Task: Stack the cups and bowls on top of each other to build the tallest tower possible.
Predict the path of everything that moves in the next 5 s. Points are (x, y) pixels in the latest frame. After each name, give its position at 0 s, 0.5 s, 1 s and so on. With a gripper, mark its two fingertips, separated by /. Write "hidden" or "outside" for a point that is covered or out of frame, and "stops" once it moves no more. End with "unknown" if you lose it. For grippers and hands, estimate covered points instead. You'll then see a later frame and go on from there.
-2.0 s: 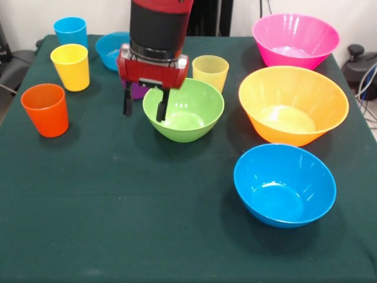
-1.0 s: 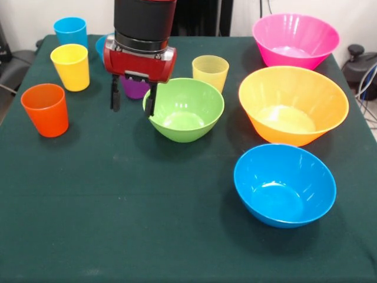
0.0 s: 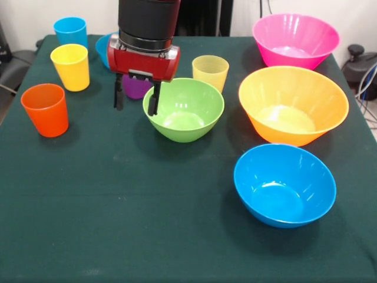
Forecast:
green bowl: (183, 110) (183, 110) (183, 110) (183, 110) (183, 110) (184, 111) (193, 112) (204, 113) (201, 117) (198, 122) (198, 128)
gripper: (150, 114)/(126, 110) (157, 113)/(133, 108) (177, 109)/(153, 105) (177, 118)/(154, 114) (160, 122)/(139, 118) (151, 120)/(131, 117) (169, 122)/(149, 119) (171, 121)/(167, 120) (167, 124)/(165, 123) (161, 142)/(159, 142) (160, 146)/(158, 145)

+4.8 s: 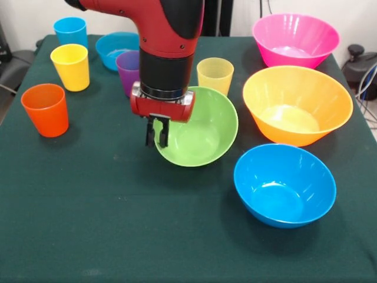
green bowl: (196, 126) (201, 130) (222, 121) (239, 104) (242, 91) (244, 84) (258, 100) (275, 133) (273, 155) (267, 173) (277, 182)
large blue bowl: (285, 186) (285, 186) (288, 188) (296, 193) (296, 193) (296, 193) (296, 193) (296, 193) (296, 193) (280, 185) (285, 189)
gripper: (160, 147)/(158, 147) (164, 143)/(162, 143) (192, 114)/(192, 114) (199, 93)/(199, 93) (199, 79)/(199, 79) (195, 66)/(195, 66) (208, 80)/(208, 80) (234, 115)/(234, 115) (235, 135)/(235, 135) (229, 153)/(229, 153) (238, 166)/(238, 166)

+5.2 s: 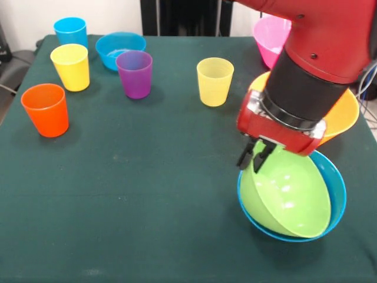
green bowl: (285, 189) (294, 189) (290, 191) (272, 195) (260, 195) (254, 193) (227, 196) (204, 199) (200, 197) (201, 191) (201, 183)
large blue bowl: (292, 194) (298, 195) (294, 201) (277, 208) (264, 210) (258, 209) (231, 209) (207, 210) (201, 211) (201, 212) (200, 208)
gripper: (250, 171)/(250, 171) (260, 174)/(260, 174) (256, 173)/(256, 173) (232, 177)/(232, 177) (218, 174)/(218, 174) (215, 171)/(215, 171) (187, 175)/(187, 175) (160, 176)/(160, 176) (159, 174)/(159, 174) (163, 164)/(163, 164) (166, 153)/(166, 153)

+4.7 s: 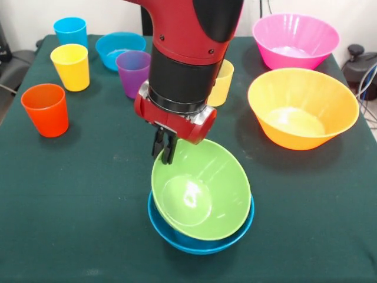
green bowl: (201, 189) (201, 181) (192, 189) (191, 190) (190, 189) (188, 175) (190, 156) (191, 139) (193, 141) (197, 150) (204, 153)
large blue bowl: (201, 212) (200, 206) (196, 201) (193, 200) (192, 199) (188, 193) (188, 187) (188, 187) (188, 187) (189, 186) (190, 182)
gripper: (163, 161)/(163, 161) (164, 152)/(164, 152) (151, 169)/(151, 169) (148, 173)/(148, 173) (149, 172)/(149, 172) (151, 151)/(151, 151) (151, 133)/(151, 133) (151, 118)/(151, 118) (153, 120)/(153, 120) (164, 129)/(164, 129) (167, 130)/(167, 130)

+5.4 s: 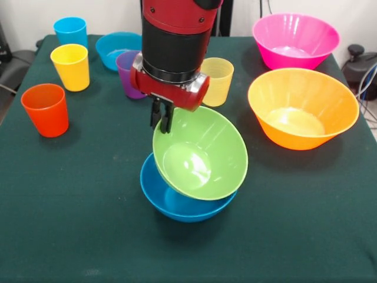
green bowl: (200, 153) (192, 158) (188, 165) (188, 167) (187, 167) (187, 166) (188, 163) (188, 161) (190, 156) (190, 145) (187, 140)
large blue bowl: (190, 183) (190, 182) (189, 177) (189, 179) (189, 179) (189, 177) (189, 175) (189, 174) (191, 168) (191, 158) (188, 153)
gripper: (162, 131)/(162, 131) (157, 134)/(157, 134) (154, 143)/(154, 143) (151, 148)/(151, 148) (150, 148)/(150, 148) (152, 145)/(152, 145) (155, 139)/(155, 139) (157, 136)/(157, 136) (159, 134)/(159, 134) (158, 123)/(158, 123) (155, 119)/(155, 119)

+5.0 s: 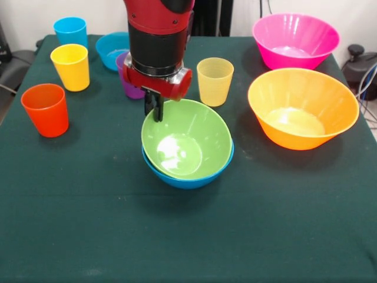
gripper: (155, 119)/(155, 119) (155, 117)/(155, 117) (162, 120)/(142, 112) (161, 120)/(141, 112) (165, 114)/(144, 106) (187, 103)/(164, 94) (226, 122)/(200, 113) (257, 157)/(229, 148) (247, 190)/(222, 182) (245, 209)/(222, 202) (250, 203)/(225, 195)

